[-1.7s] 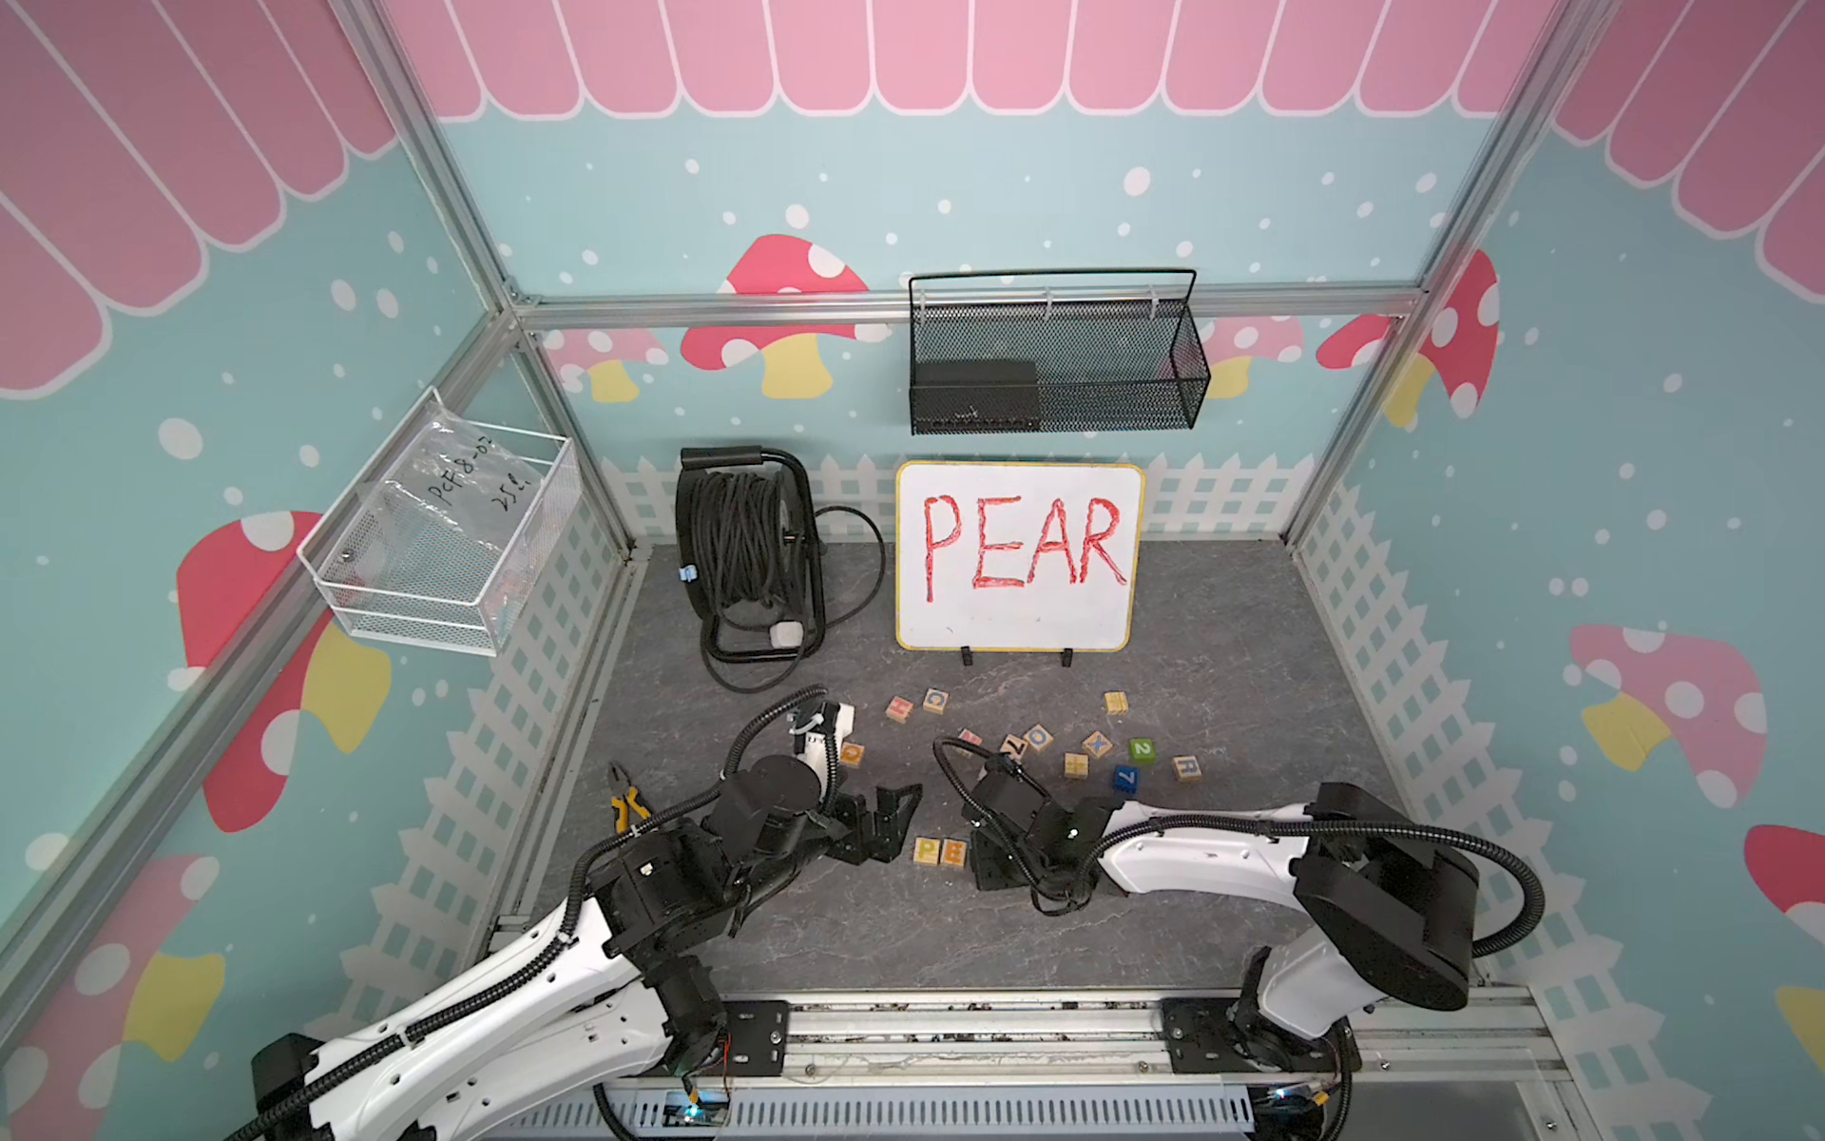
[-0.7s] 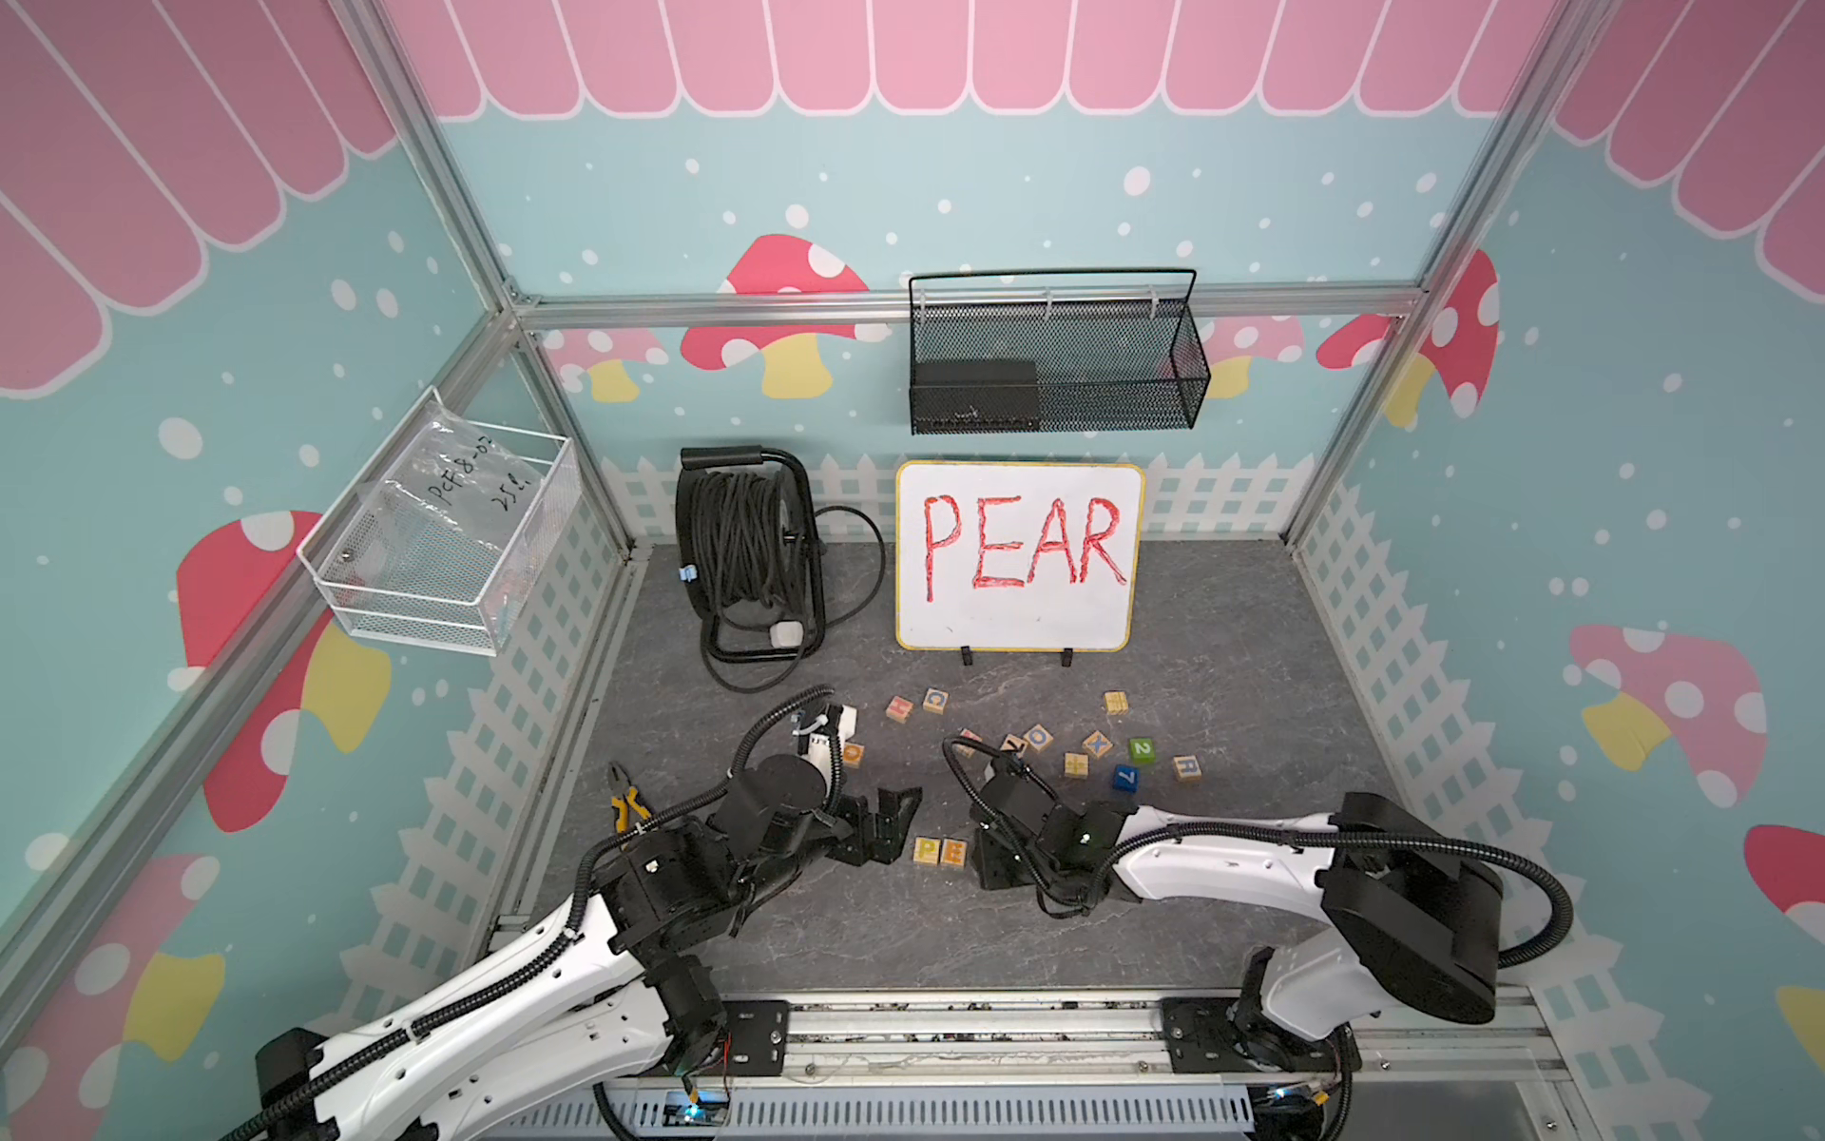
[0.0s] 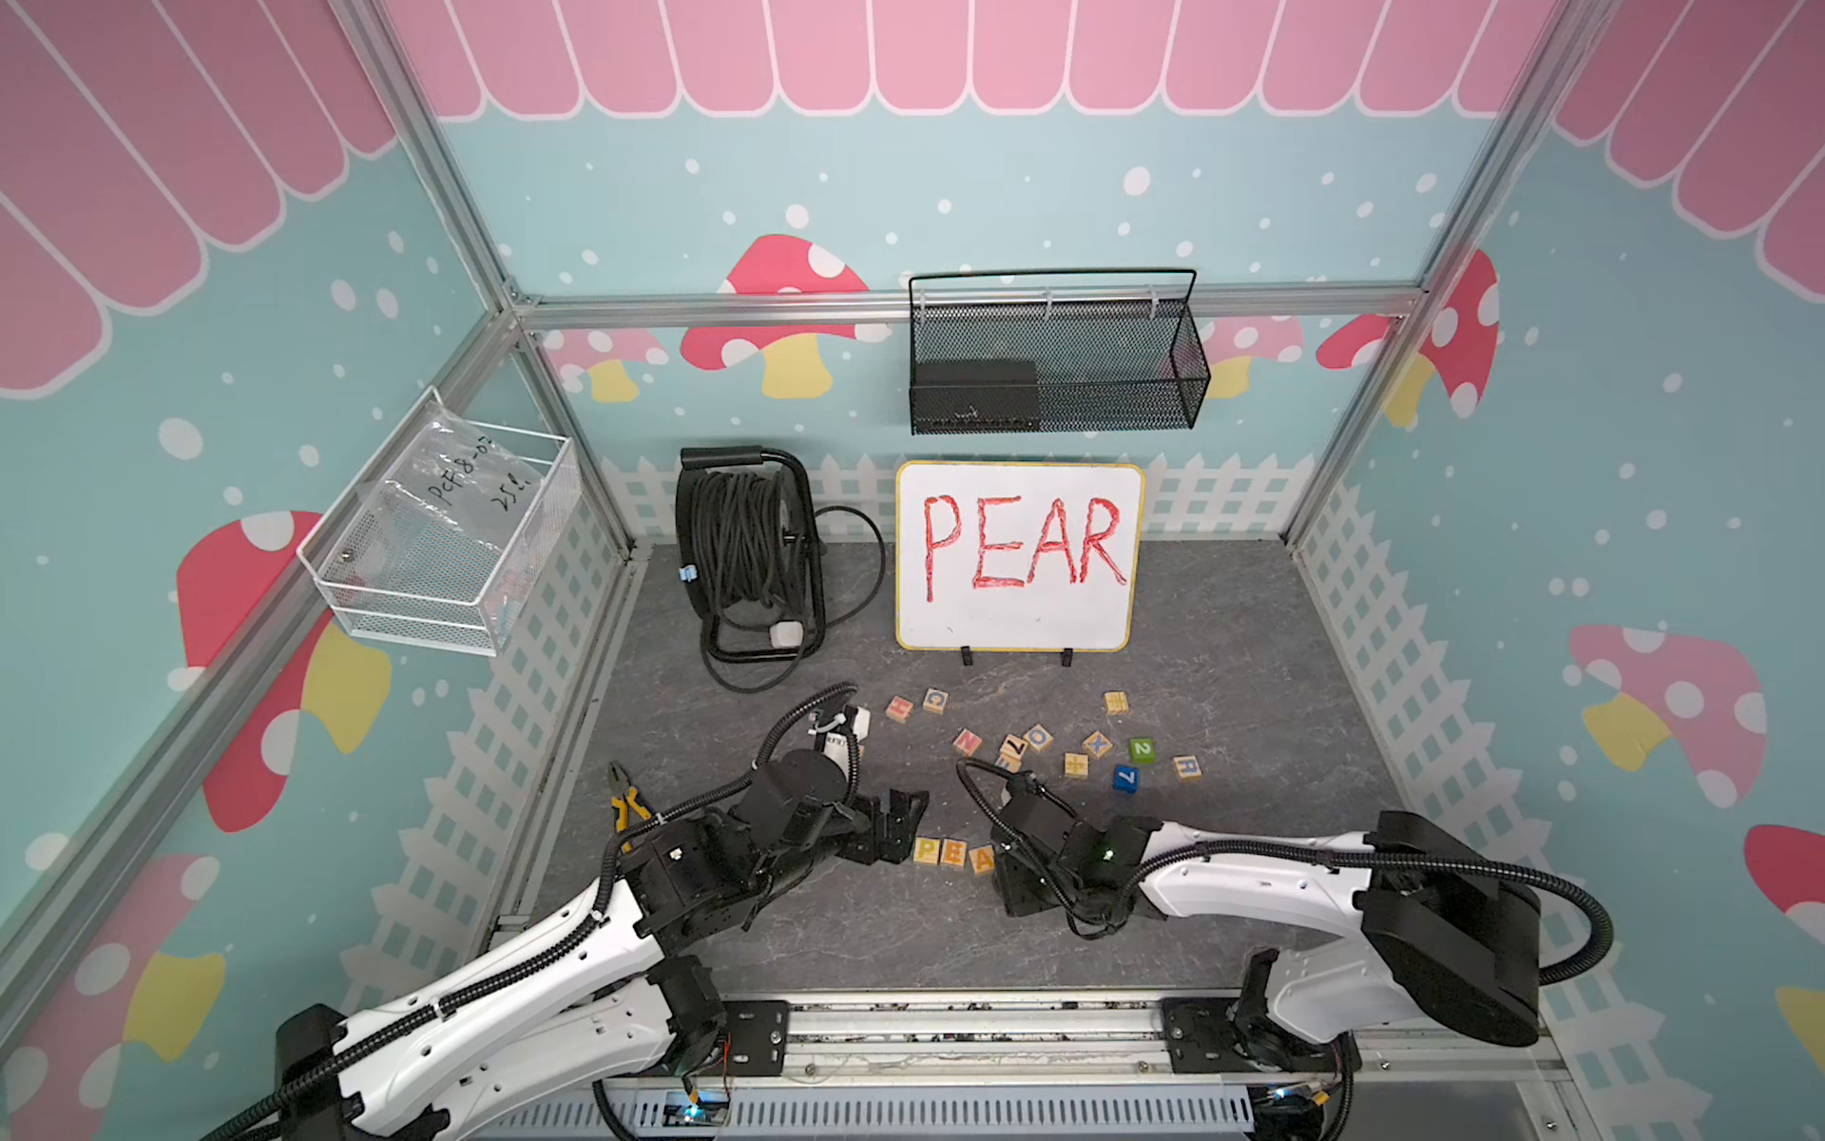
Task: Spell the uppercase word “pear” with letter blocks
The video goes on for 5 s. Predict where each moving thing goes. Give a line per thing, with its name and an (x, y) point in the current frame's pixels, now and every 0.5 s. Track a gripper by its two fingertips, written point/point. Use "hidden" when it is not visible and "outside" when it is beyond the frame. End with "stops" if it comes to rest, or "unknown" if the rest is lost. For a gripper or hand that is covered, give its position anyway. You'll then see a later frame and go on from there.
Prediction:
robot's left gripper: (855, 779)/(927, 798) (856, 776)/(928, 795) (856, 776)/(928, 795) (860, 777)/(932, 796) (860, 777)/(932, 795) (860, 776)/(932, 795) (860, 776)/(932, 795) (861, 777)/(933, 796) (861, 777)/(933, 795) (874, 769)/(946, 788) (922, 730)/(994, 753)
robot's right gripper: (996, 881)/(1032, 877) (983, 870)/(1018, 867) (980, 866)/(1015, 862) (1004, 835)/(1044, 836) (1004, 835)/(1043, 836) (993, 832)/(1031, 833) (1002, 837)/(1041, 839) (999, 847)/(1037, 847) (985, 849)/(1024, 848) (1034, 778)/(1080, 784) (1118, 739)/(1168, 755)

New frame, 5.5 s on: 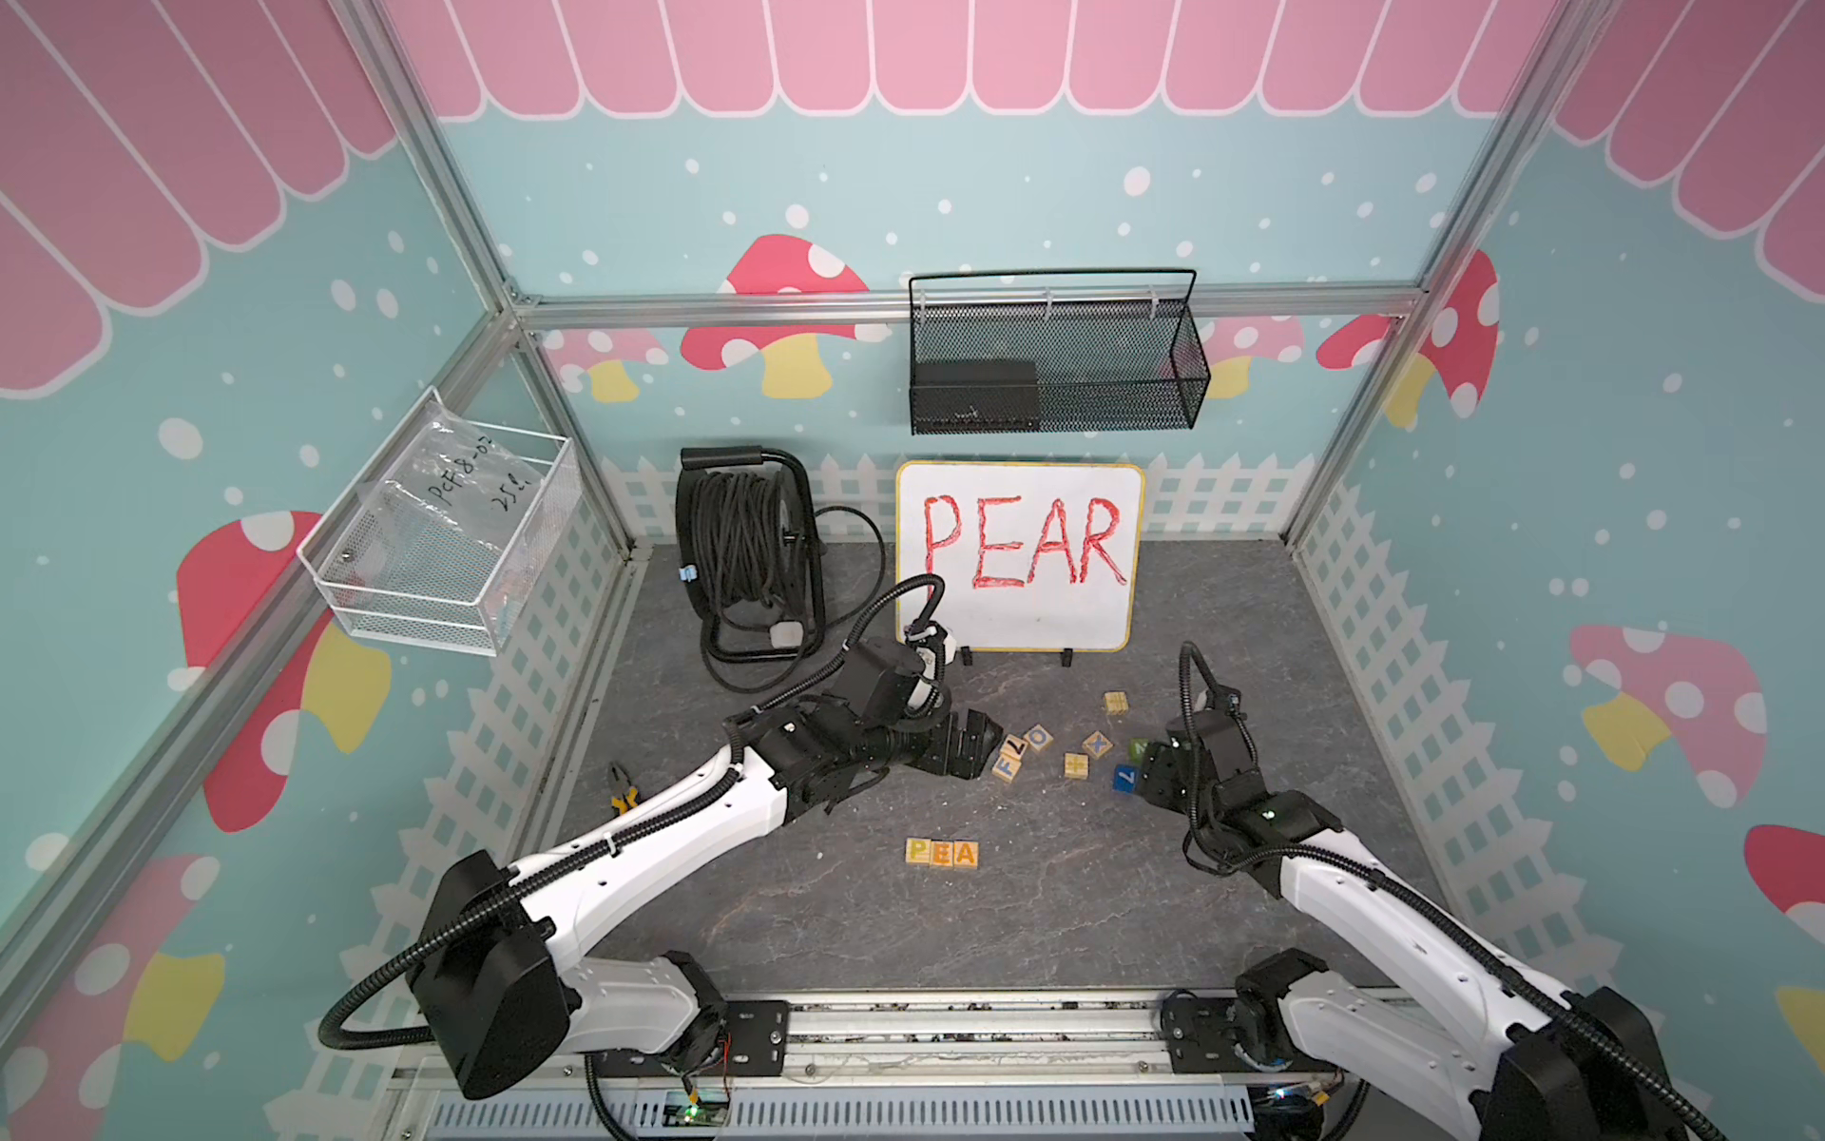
robot's left gripper: (934, 716)/(1001, 735) (960, 726)/(1022, 749) (987, 739)/(1050, 781) (975, 727)/(1039, 771) stops
robot's right gripper: (1147, 753)/(1197, 775) (1190, 748)/(1228, 786) (1197, 757)/(1223, 799) (1185, 749)/(1205, 785) (1181, 754)/(1197, 780) (1165, 734)/(1183, 753) (1155, 740)/(1179, 757) (1145, 753)/(1176, 767) (1141, 767)/(1173, 779) (1136, 772)/(1166, 786) (1125, 760)/(1153, 773)

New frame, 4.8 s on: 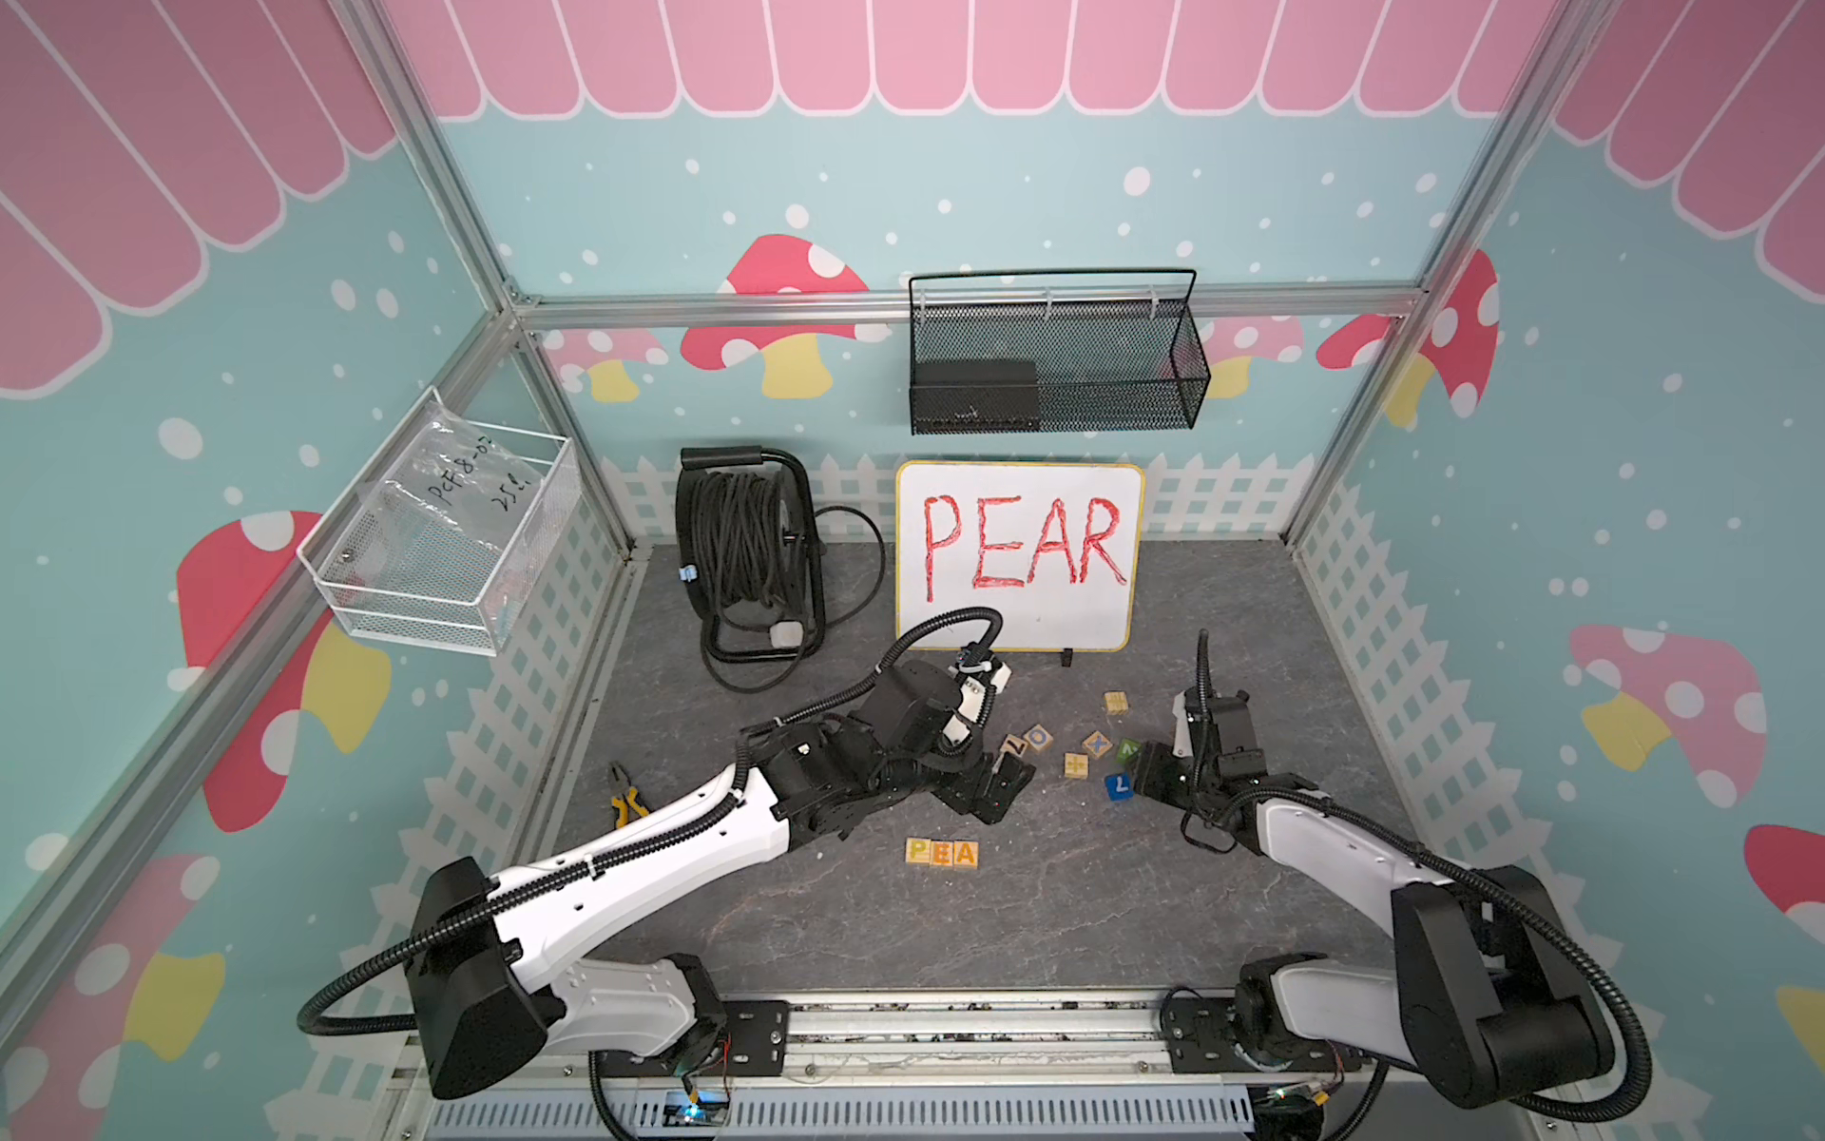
robot's left gripper: (967, 728)/(1031, 773) (965, 727)/(1030, 773) (963, 725)/(1029, 771) (962, 725)/(1027, 771) (962, 725)/(1027, 771) (962, 725)/(1027, 771) (963, 727)/(1028, 773) (961, 728)/(1026, 774) (918, 763)/(987, 797) (887, 784)/(956, 812) (880, 789)/(949, 815)
robot's right gripper: (1128, 762)/(1156, 776) (1143, 737)/(1176, 748) (1141, 741)/(1173, 745) (1138, 757)/(1173, 758) (1136, 765)/(1164, 766) (1133, 769)/(1160, 772) (1143, 775)/(1161, 778) (1086, 746)/(1105, 749) (1011, 813)/(1030, 814) (991, 834)/(1010, 835) (987, 846)/(1006, 847)

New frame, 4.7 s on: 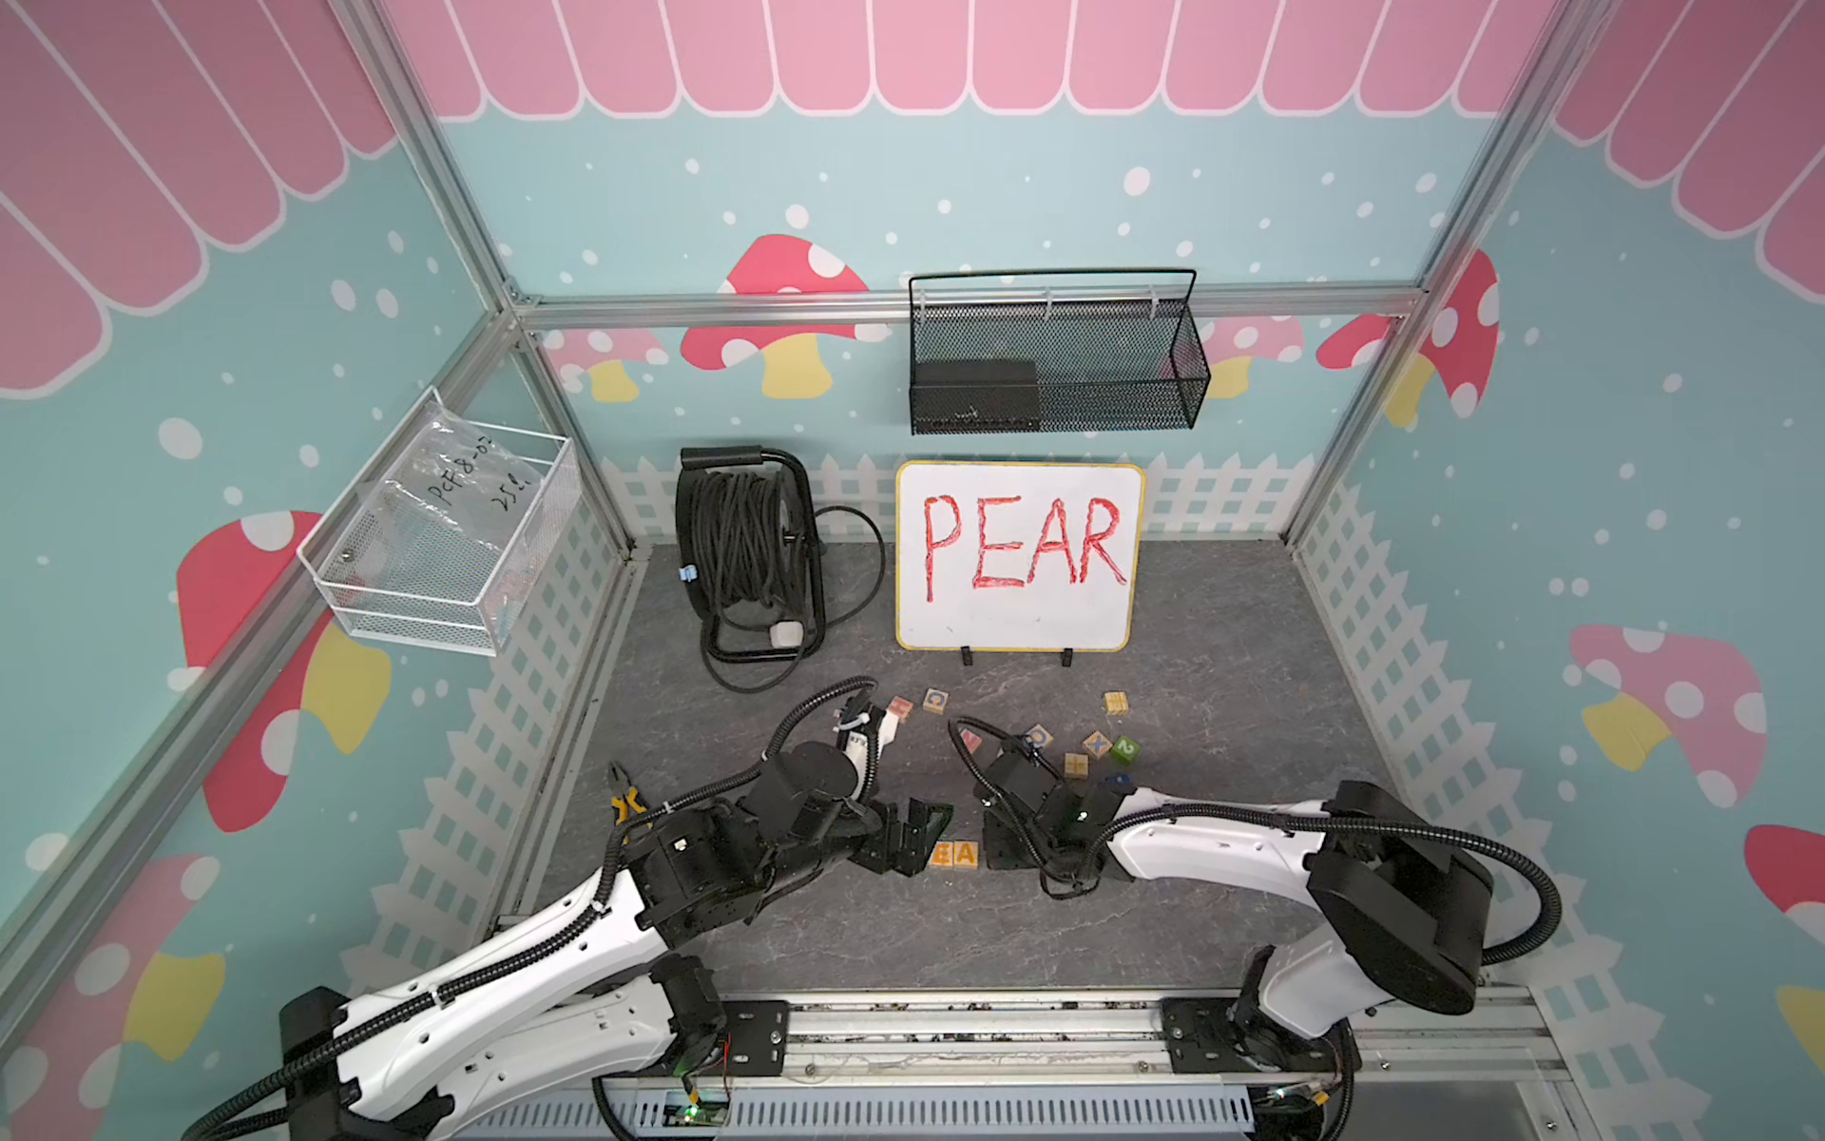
robot's left gripper: (881, 786)/(950, 813) (880, 789)/(949, 815) (880, 789)/(949, 816) (883, 791)/(952, 817) (891, 794)/(960, 819) (892, 794)/(961, 816) (892, 793)/(962, 815) (885, 776)/(958, 795) (836, 696)/(913, 695) (654, 703)/(728, 670) (658, 706)/(729, 681)
robot's right gripper: (989, 837)/(1008, 839) (985, 847)/(1006, 849) (984, 844)/(1011, 847) (1003, 810)/(1044, 816) (1022, 834)/(1064, 838) (1008, 840)/(1048, 843) (1004, 840)/(1045, 843) (1018, 791)/(1071, 795) (1116, 692)/(1188, 707) (1205, 679)/(1284, 706) (1233, 694)/(1309, 724)

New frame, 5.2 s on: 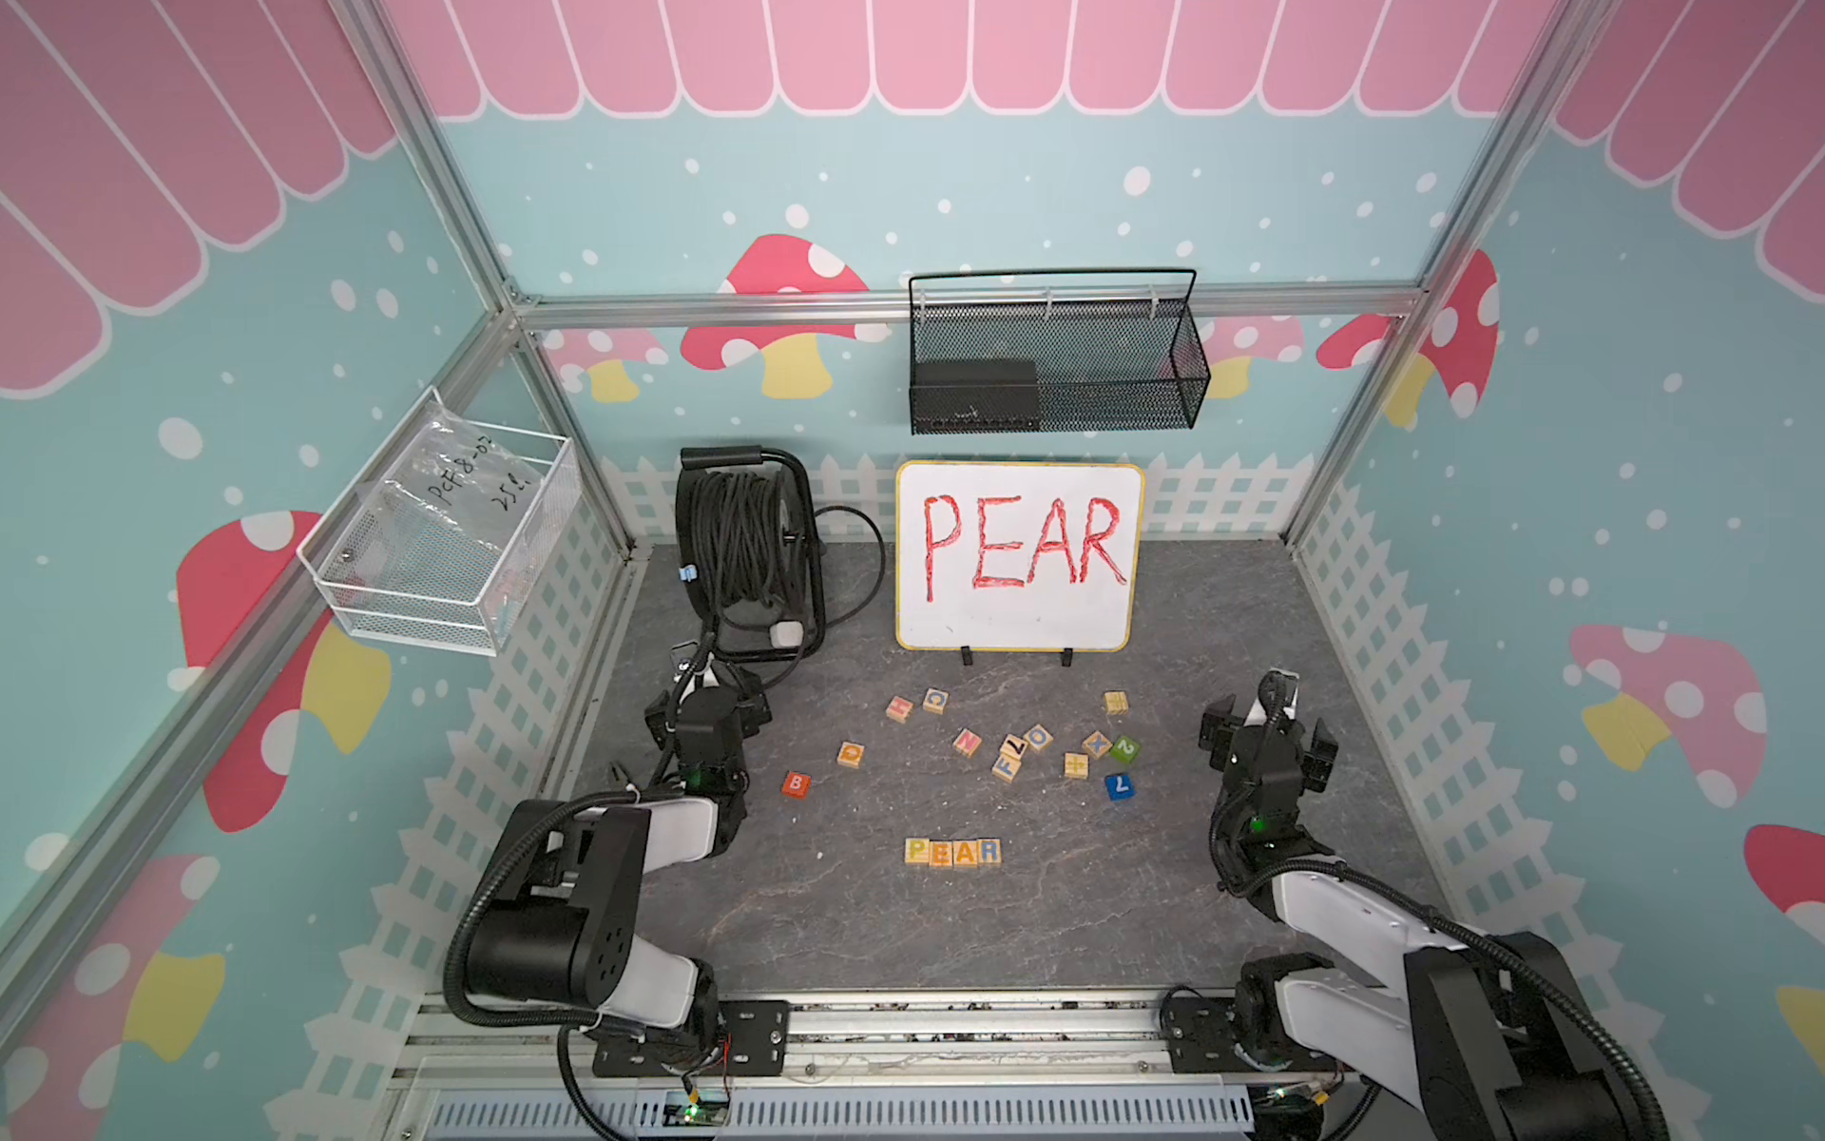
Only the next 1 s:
robot's right gripper: (1236, 697)/(1313, 727) (1223, 696)/(1298, 719) (1198, 679)/(1271, 690)

